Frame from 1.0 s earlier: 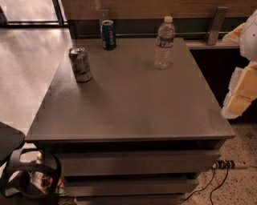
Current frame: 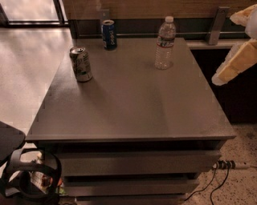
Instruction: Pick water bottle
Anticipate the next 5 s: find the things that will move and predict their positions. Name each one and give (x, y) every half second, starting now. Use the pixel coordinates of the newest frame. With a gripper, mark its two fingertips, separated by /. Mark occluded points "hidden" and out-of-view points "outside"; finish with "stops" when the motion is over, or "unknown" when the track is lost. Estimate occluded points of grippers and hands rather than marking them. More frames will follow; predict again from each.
robot gripper: (216, 82)/(232, 18) (206, 66)/(232, 11) (196, 57)/(224, 15) (189, 55)/(215, 21) (183, 53)/(210, 22) (176, 51)/(203, 22) (169, 48)/(195, 24) (164, 49)/(188, 27) (161, 50)/(185, 30) (159, 46)/(175, 33) (159, 44)/(171, 34)

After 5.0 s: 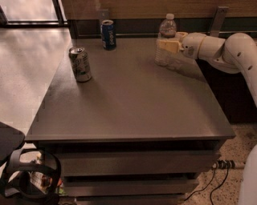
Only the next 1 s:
clear plastic water bottle: (166, 41) (165, 39) (164, 35)
robot gripper: (159, 44)/(171, 34) (158, 42)/(169, 33) (157, 37)/(168, 28)

